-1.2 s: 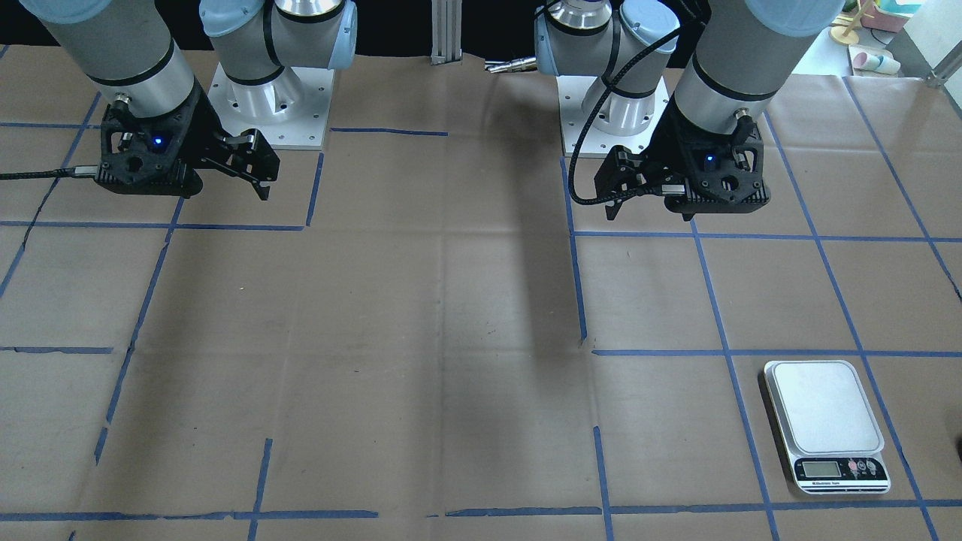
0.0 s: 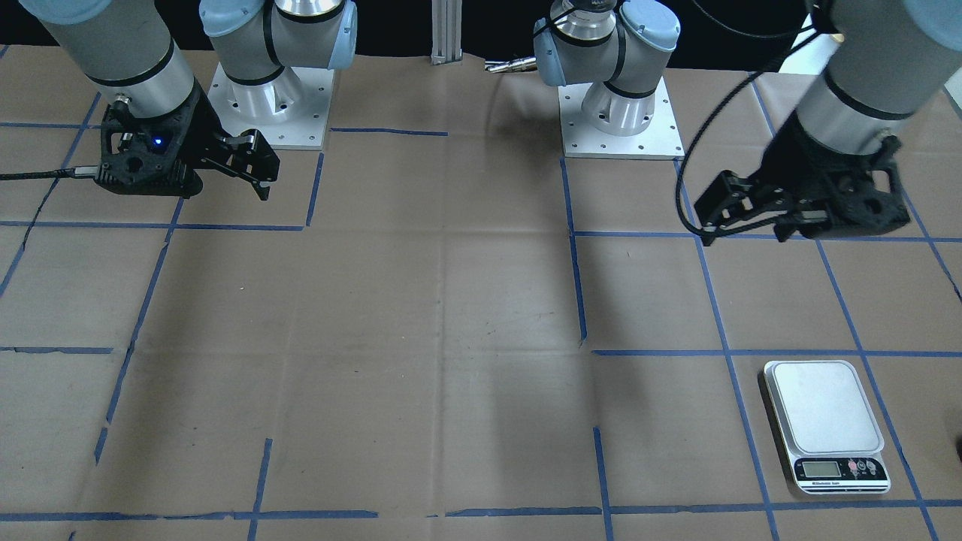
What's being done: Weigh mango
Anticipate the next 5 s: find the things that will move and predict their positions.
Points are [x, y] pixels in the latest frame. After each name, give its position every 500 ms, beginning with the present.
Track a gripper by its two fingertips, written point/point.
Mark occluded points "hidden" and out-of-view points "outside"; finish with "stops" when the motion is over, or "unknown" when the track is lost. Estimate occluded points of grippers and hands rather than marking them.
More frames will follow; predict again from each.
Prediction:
red-yellow mango: hidden hidden hidden hidden hidden hidden hidden hidden [917, 378] [844, 395] [840, 412]
robot's left gripper: [790, 244]/[722, 248] outside/[910, 319] outside outside outside outside outside outside [912, 381]/[880, 385] [842, 402]/[810, 407] [857, 417]/[815, 424]

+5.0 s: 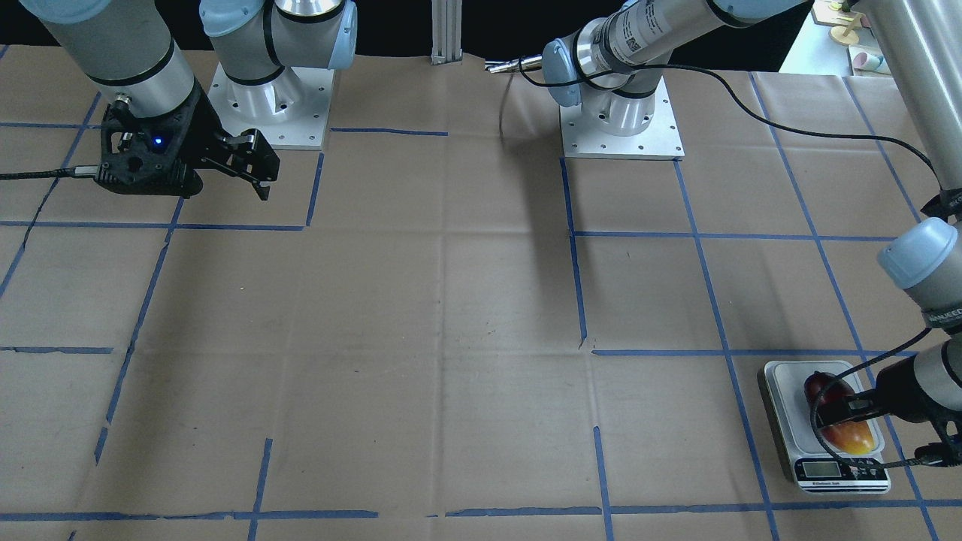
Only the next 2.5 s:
robot's left gripper: [854, 416]/[814, 423] [908, 410]/[854, 420] [883, 323]/[824, 338] [743, 268]/[676, 282] [678, 215]/[611, 223] [675, 209]/[608, 212]

